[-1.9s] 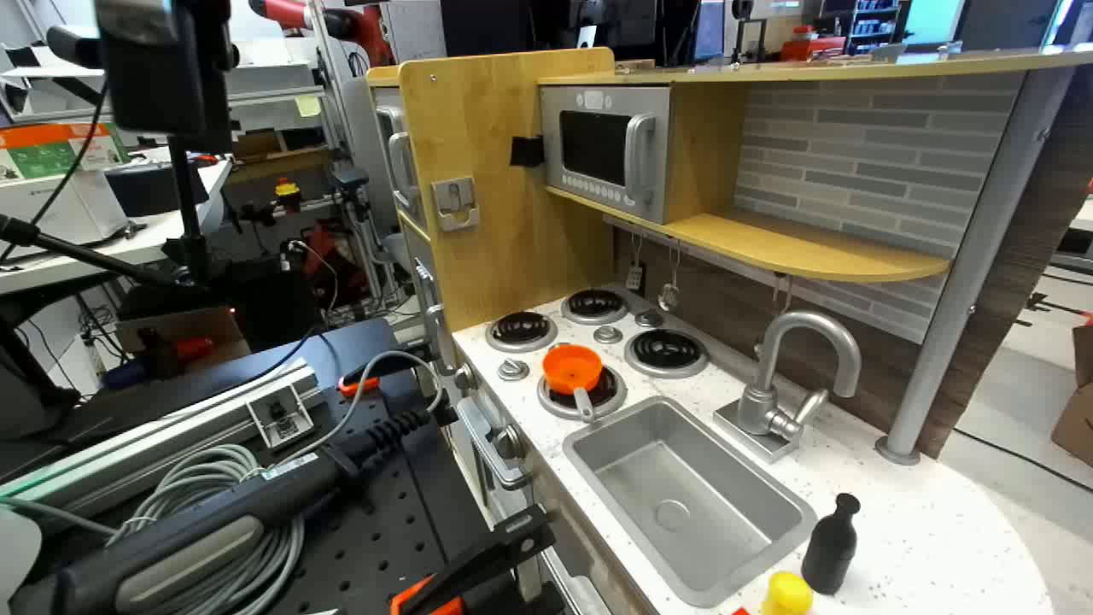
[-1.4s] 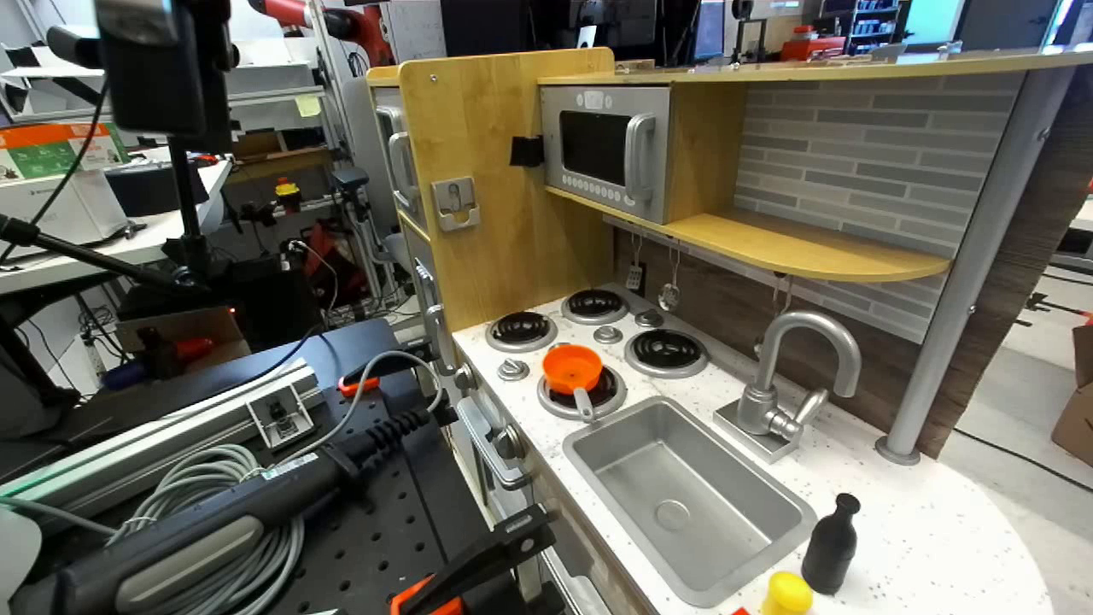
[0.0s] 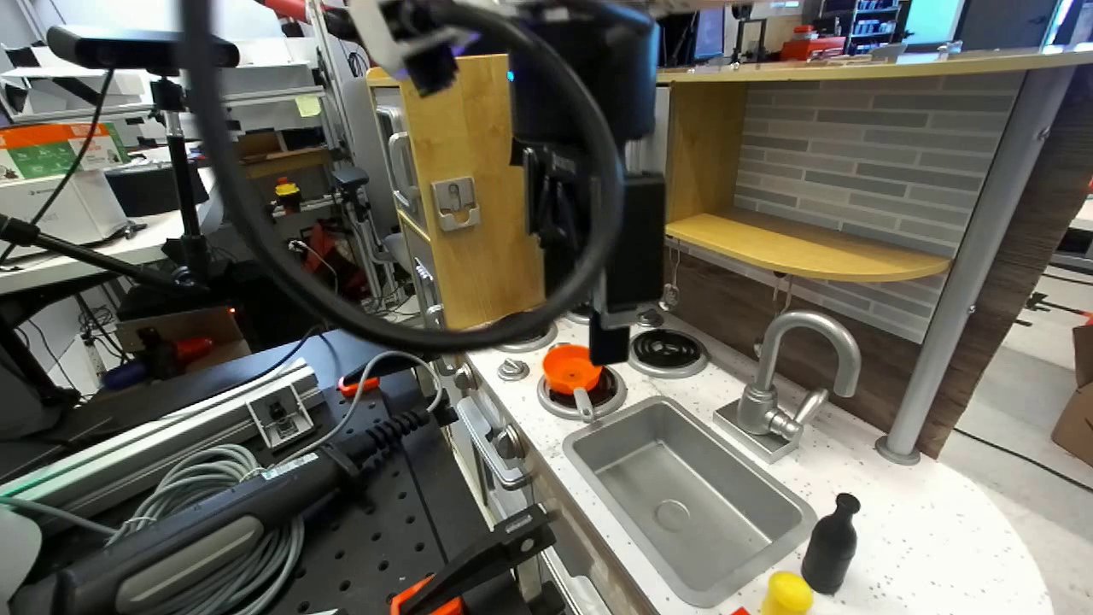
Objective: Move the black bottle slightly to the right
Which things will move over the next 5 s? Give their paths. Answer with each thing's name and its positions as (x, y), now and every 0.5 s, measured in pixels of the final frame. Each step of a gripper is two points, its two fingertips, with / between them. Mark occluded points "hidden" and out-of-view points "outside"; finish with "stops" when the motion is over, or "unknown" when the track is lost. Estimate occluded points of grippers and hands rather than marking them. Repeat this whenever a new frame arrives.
gripper: (611, 359)/(564, 301) (717, 440)/(662, 375) (802, 481)/(736, 414) (859, 534)/(785, 458) (875, 540)/(794, 468) (875, 527)/(828, 492) (871, 517)/(870, 516) (878, 523)/(877, 522) (894, 531)/(866, 513) (906, 535)/(859, 504) (894, 525)/(855, 500)

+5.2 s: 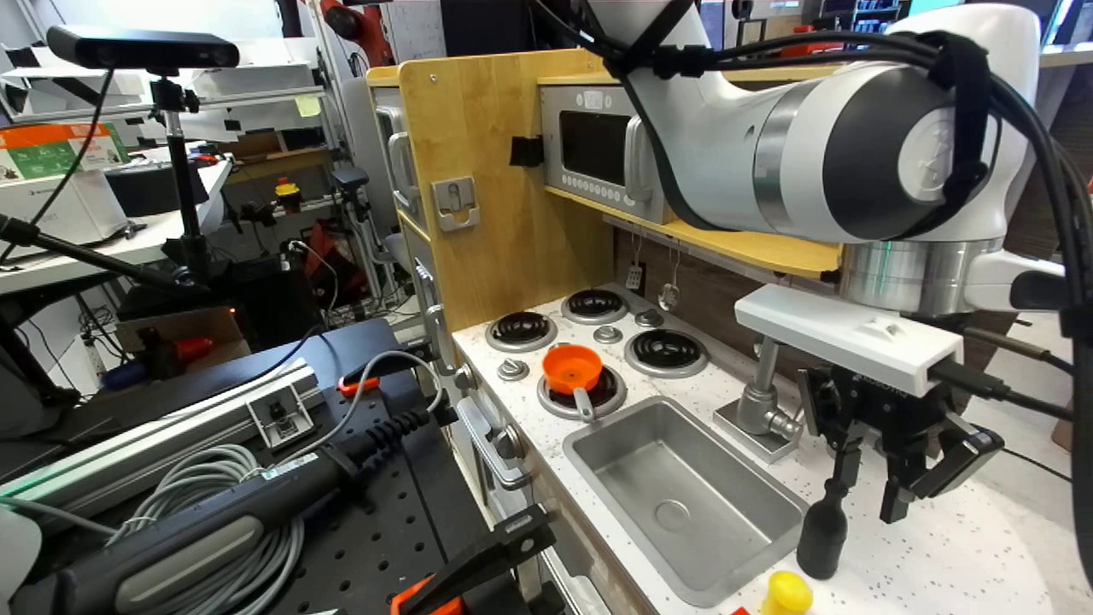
black bottle: (823, 531) (825, 531) (825, 531) (831, 528) (860, 519) (906, 556) (903, 571) stops
gripper: (891, 517)/(846, 489) (909, 516)/(815, 459) (874, 535)/(802, 486) (845, 526)/(813, 504) (877, 517)/(842, 493) (938, 557)/(896, 527) (932, 588)/(893, 553) (929, 587)/(894, 552) (920, 597)/(891, 562) (926, 578)/(896, 542) (940, 592)/(873, 508)

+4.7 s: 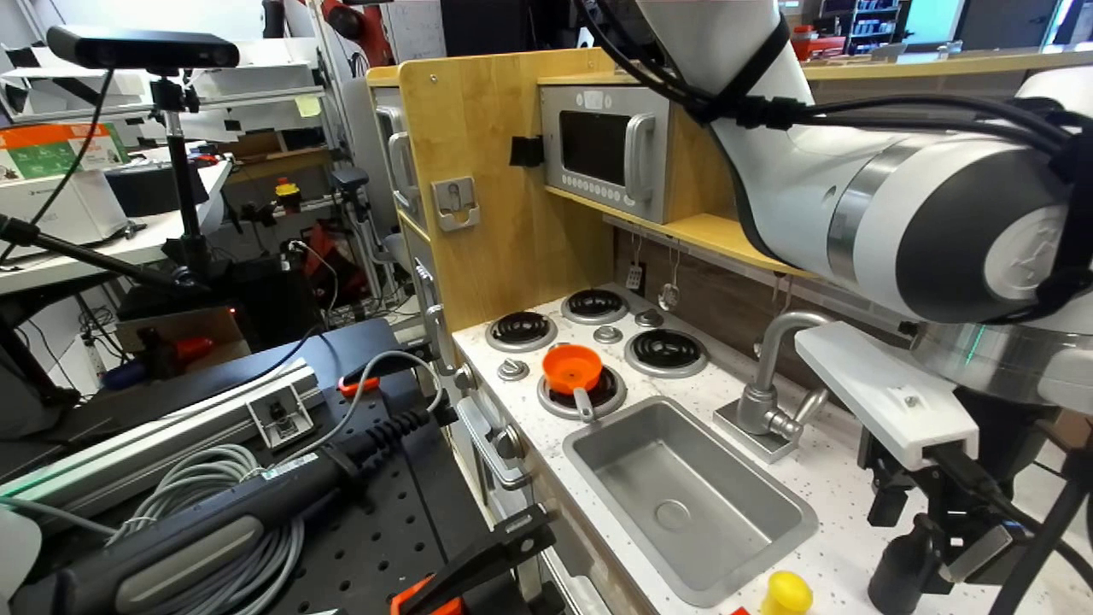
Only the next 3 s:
gripper: (929, 588)/(882, 528) (952, 578)/(877, 492) (931, 552)/(854, 472) (853, 509)/(777, 440) (722, 416)/(657, 367) (697, 407)/(633, 360) unknown

